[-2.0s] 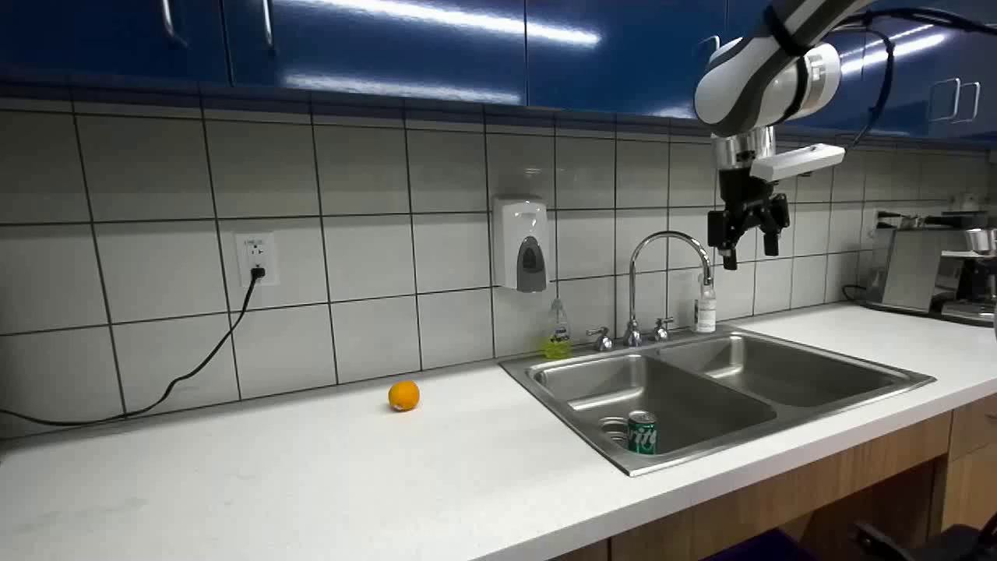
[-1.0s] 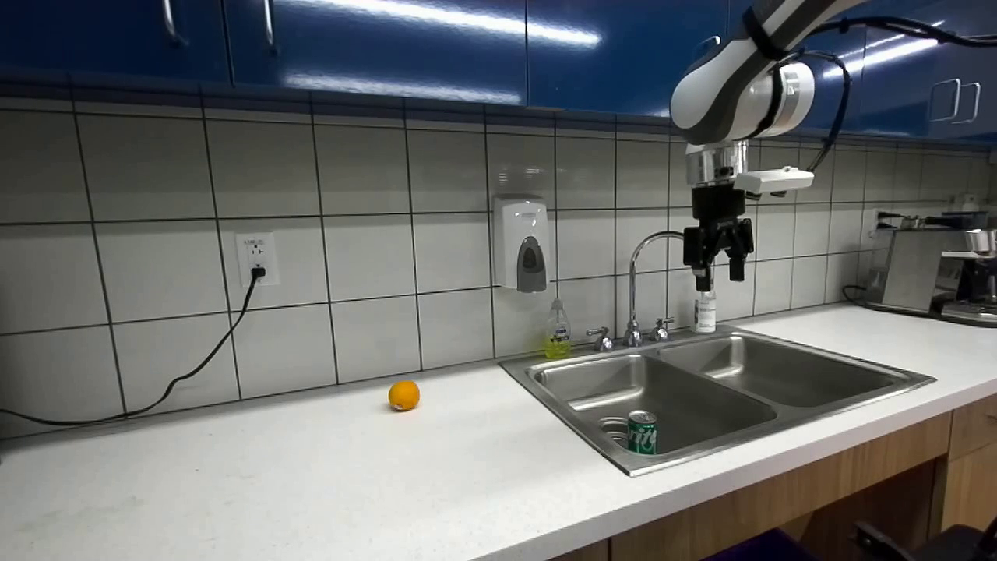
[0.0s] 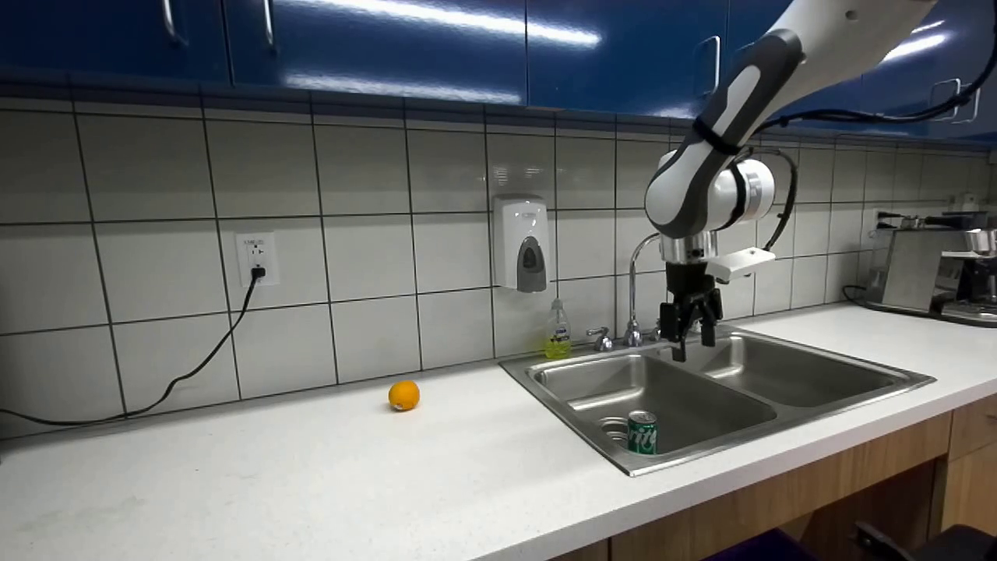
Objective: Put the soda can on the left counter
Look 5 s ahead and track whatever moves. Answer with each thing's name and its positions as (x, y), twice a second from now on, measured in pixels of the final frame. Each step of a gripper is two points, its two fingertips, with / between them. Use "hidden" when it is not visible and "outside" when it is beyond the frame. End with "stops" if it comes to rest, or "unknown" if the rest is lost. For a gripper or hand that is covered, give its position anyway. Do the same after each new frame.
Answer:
green soda can: (642, 435) (642, 435) (642, 435) (642, 435) (642, 435) (642, 435) (642, 435) (642, 435) (642, 435) (643, 435) (645, 407)
gripper: (706, 345)/(682, 360) (680, 374)/(657, 391) (664, 397)/(641, 413) (668, 406)/(642, 419) (665, 412)/(640, 424) (662, 417)/(637, 430) (658, 421)/(634, 433) (656, 424)/(632, 436) (654, 428)/(632, 439) (652, 431)/(636, 439) (654, 397)/(639, 406)

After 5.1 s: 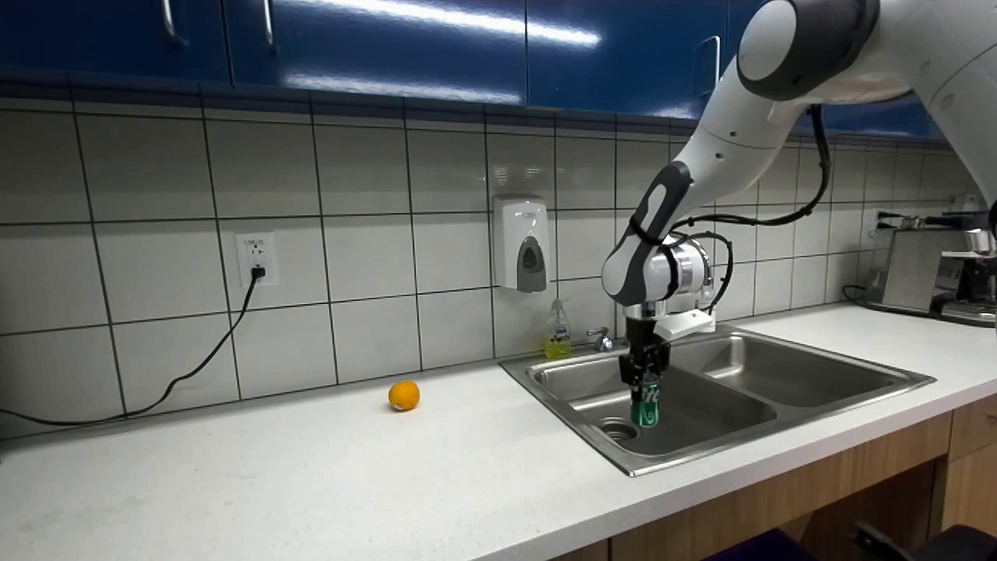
green soda can: (645, 404) (652, 376) (638, 376) (621, 378) (601, 390) (577, 414) (557, 422) stops
gripper: (654, 391)/(639, 400) (660, 364)/(645, 373) (659, 349)/(647, 361) (633, 354)/(626, 367) (603, 372)/(599, 388) (578, 399)/(575, 416) (559, 407)/(555, 424) (558, 396)/(552, 420) (567, 368)/(559, 391) (589, 343)/(582, 366) (656, 311)/(639, 330)

